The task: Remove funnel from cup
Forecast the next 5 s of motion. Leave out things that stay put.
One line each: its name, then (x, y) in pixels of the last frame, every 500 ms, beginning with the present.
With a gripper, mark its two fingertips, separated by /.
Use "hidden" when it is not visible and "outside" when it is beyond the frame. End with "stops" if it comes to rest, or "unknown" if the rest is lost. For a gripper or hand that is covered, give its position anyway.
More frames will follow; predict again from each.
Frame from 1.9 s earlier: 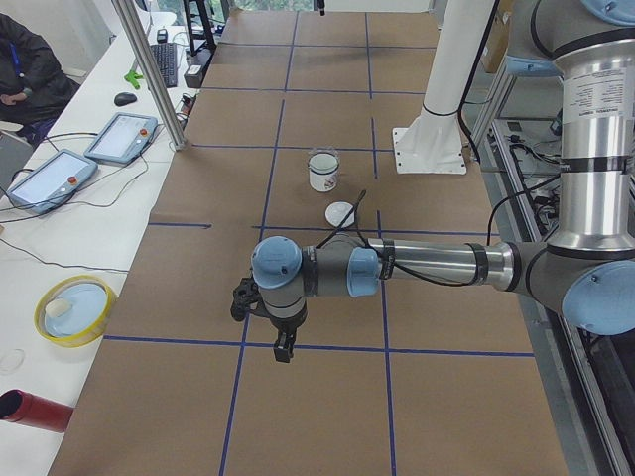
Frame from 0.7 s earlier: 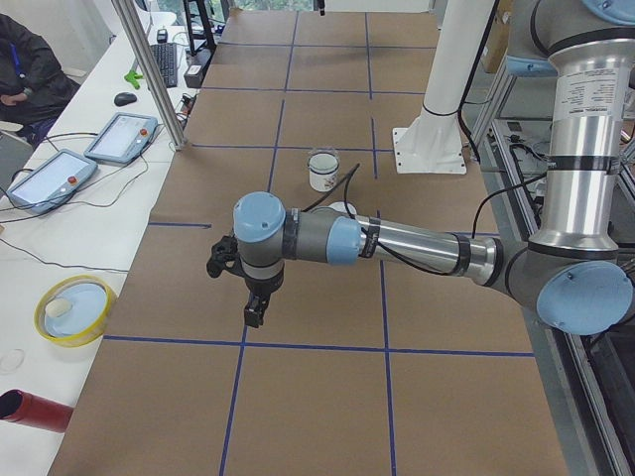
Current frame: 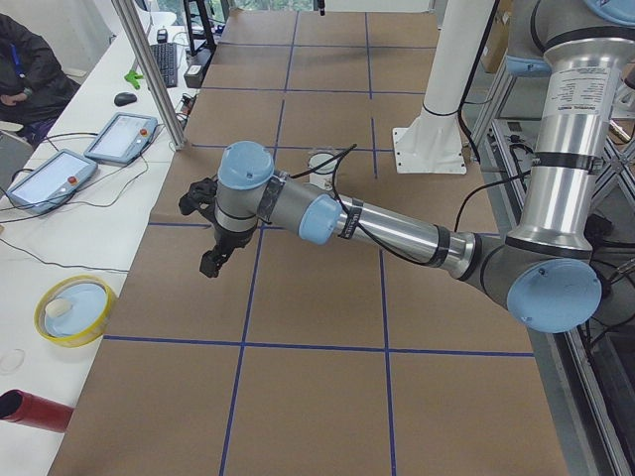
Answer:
clear glass funnel: (323, 159) hidden hidden hidden (323, 159) (323, 159) (322, 156) (320, 150) (302, 151) (273, 157) (244, 162)
robot's left gripper: (215, 274)/(240, 248) (227, 238)/(246, 214) (259, 183)/(267, 160) (299, 146)/(298, 126) (318, 151)/(318, 133) (321, 156)/(321, 140) (322, 150)/(322, 146) (321, 143)/(321, 142) (309, 122)/(309, 122) (271, 117)/(271, 116) (236, 141)/(236, 140)

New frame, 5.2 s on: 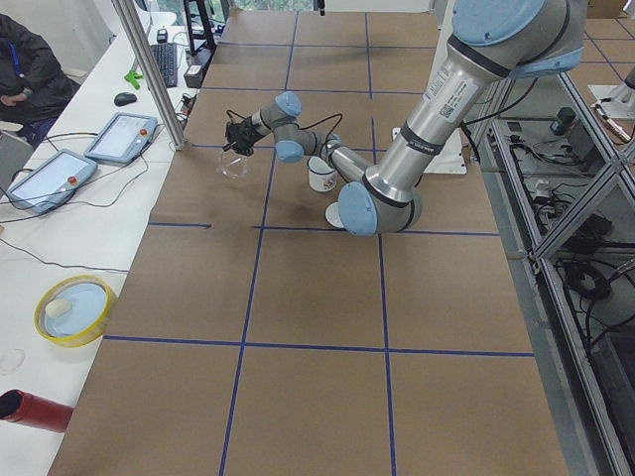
robot's left gripper: (227, 150)/(226, 150) (220, 161)/(220, 161) (222, 166)/(217, 157) (227, 165)/(219, 148) (260, 156)/(255, 134) (292, 171)/(293, 149) (318, 193)/(320, 171) (335, 212)/(337, 192) (339, 217)/(341, 199) stops

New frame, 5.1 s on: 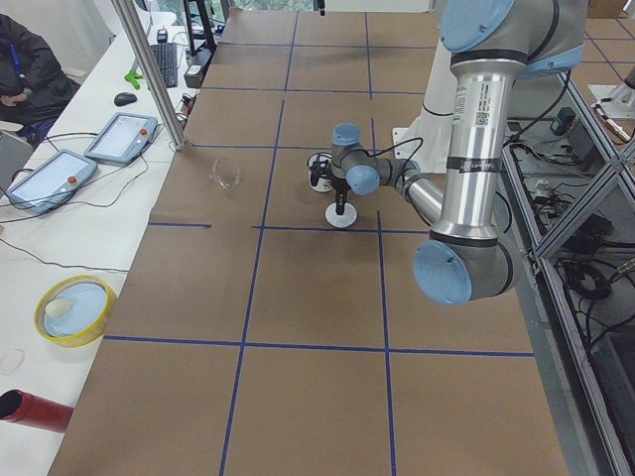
white round lid: (340, 214) (340, 213) (339, 205) (335, 183) (332, 165) (329, 163) (327, 161) stops
robot's left gripper: (340, 215)/(342, 201) (340, 213)/(341, 201) (339, 210)/(340, 203) (333, 195)/(334, 187) (330, 158)/(330, 151) (320, 152)/(321, 145) (321, 157)/(321, 150) stops

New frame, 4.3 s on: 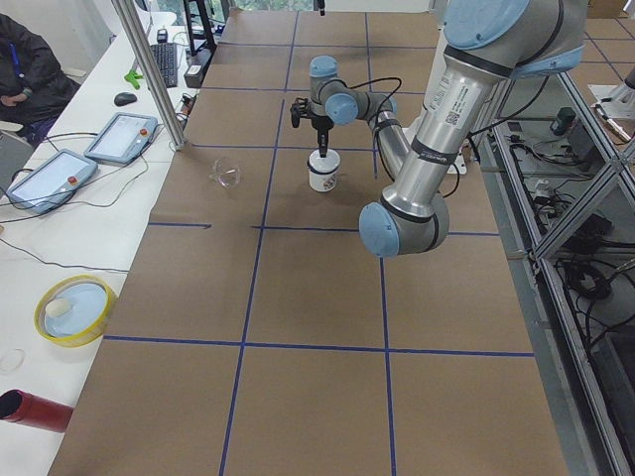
robot's left gripper: (323, 157)/(323, 151) (322, 159)/(322, 152) (321, 159)/(322, 153) (321, 161)/(321, 145) (295, 168)/(302, 150) (274, 225)/(286, 202) (273, 312)/(289, 283) (281, 346)/(294, 312) (284, 351)/(295, 316) stops

